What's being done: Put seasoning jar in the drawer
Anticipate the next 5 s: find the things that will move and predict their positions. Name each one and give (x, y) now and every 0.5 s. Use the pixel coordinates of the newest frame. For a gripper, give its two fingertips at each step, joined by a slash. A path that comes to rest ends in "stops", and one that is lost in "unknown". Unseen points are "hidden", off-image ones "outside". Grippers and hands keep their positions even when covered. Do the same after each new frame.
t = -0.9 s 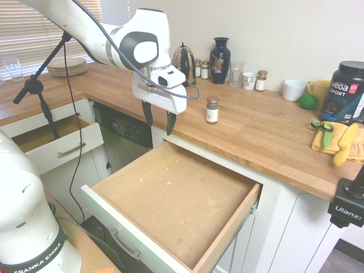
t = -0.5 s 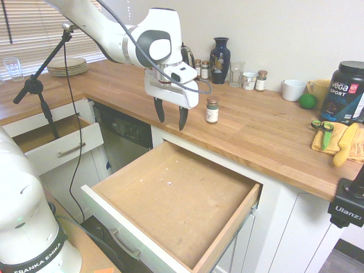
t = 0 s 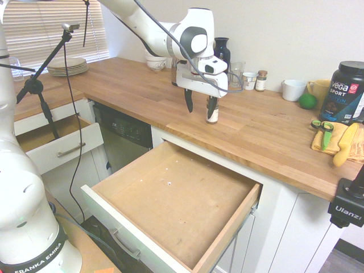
seasoning jar with white label: (212, 110) (212, 110) (212, 110) (212, 110) (212, 110) (212, 110) (211, 109) (210, 105) (202, 106) (186, 120) (173, 139)
gripper: (209, 117)/(192, 111) (218, 114)/(202, 109) (222, 116)/(206, 111) (218, 117)/(202, 112) (218, 118)/(203, 113) (215, 118)/(207, 115) (215, 117)/(208, 115) (214, 111)/(207, 108) (206, 113)/(199, 110) (190, 127)/(183, 123) (175, 144)/(168, 140)

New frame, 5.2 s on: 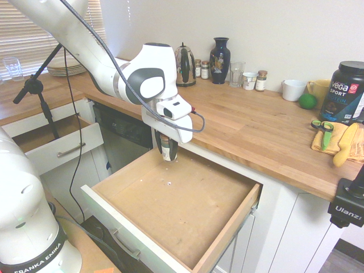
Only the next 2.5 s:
seasoning jar with white label: (168, 147) (177, 170) (183, 183) (185, 190) stops
gripper: (172, 155)/(165, 151) (179, 178)/(172, 174) (188, 191)/(181, 186) (188, 196)/(181, 191) (189, 197)/(181, 191) (196, 196)/(181, 185)

